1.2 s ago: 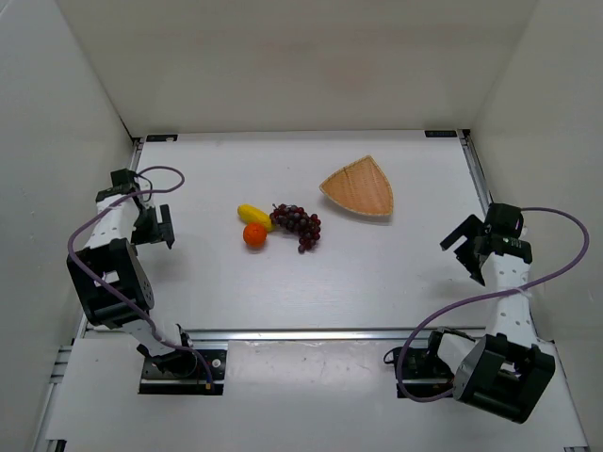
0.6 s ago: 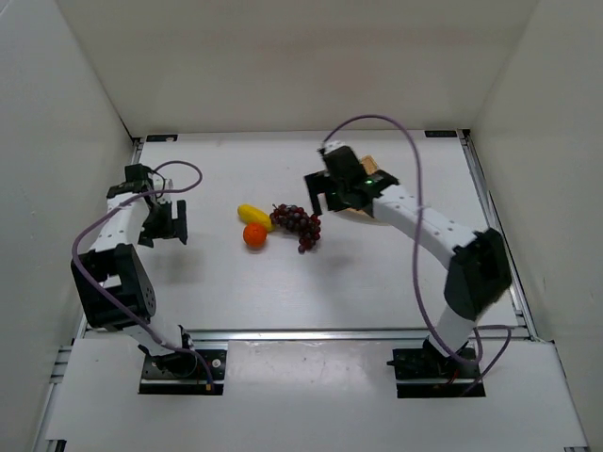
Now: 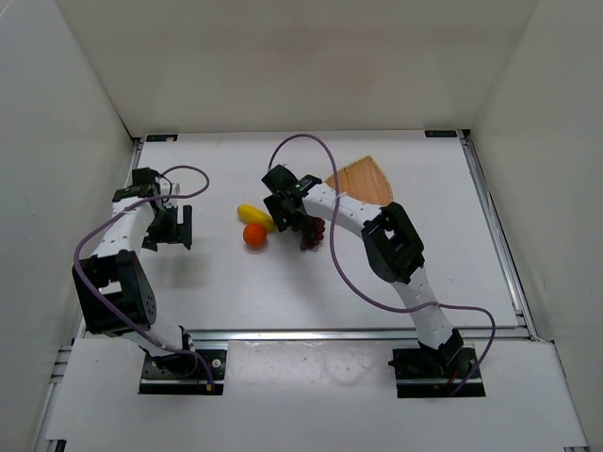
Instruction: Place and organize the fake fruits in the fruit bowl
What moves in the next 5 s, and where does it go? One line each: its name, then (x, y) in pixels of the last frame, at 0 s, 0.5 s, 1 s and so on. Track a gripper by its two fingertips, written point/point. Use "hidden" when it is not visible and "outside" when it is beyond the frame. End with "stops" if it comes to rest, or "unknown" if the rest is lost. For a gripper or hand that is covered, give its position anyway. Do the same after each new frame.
dark red grape bunch: (301, 224) (331, 196) (359, 179) (374, 190) stops
round orange fruit: (254, 234) (254, 234) (254, 234) (254, 234) (256, 234) (281, 218) (301, 204) hidden (351, 186) stops
robot's left gripper: (159, 249)/(189, 247) (167, 247)/(197, 248) (181, 243)/(210, 248) (205, 236)/(232, 246) (237, 229)/(262, 241) (245, 235)/(262, 244) (305, 194)/(320, 209) (334, 185)/(346, 202) (303, 174)/(316, 201) (254, 199)/(254, 226) (252, 210)/(254, 225)
robot's right gripper: (288, 225)/(312, 212) (303, 226)/(309, 223) (370, 165)/(379, 165) (356, 177)/(386, 177) (379, 177)/(413, 183) (393, 195)/(426, 204) (407, 207)/(440, 220) (431, 212)/(466, 229) (431, 215)/(465, 232) (424, 222)/(458, 238) (425, 224)/(459, 240)

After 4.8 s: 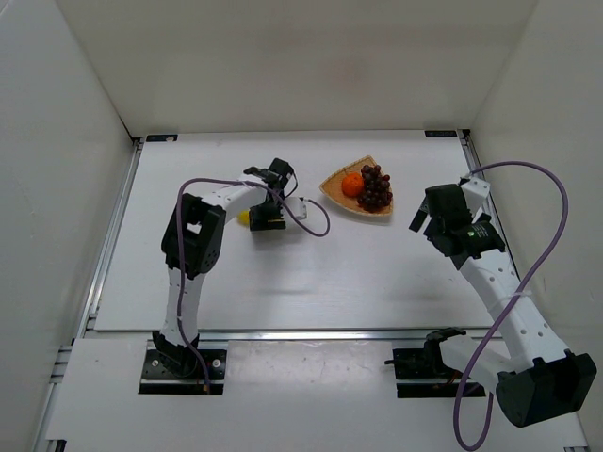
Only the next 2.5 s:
oblong yellow fruit: (256, 218) (262, 207) hidden hidden (349, 196) (348, 196)
robot's left gripper: (252, 208)/(253, 229) (259, 201)/(262, 216) (341, 154)/(345, 171) (344, 176)/(346, 199) (337, 172)/(344, 201) (206, 138)/(236, 147)
robot's right gripper: (425, 223)/(459, 239) (425, 224)/(458, 240) (427, 234)/(460, 251) (437, 237)/(471, 255) (438, 237)/(472, 256) (430, 243)/(463, 260)

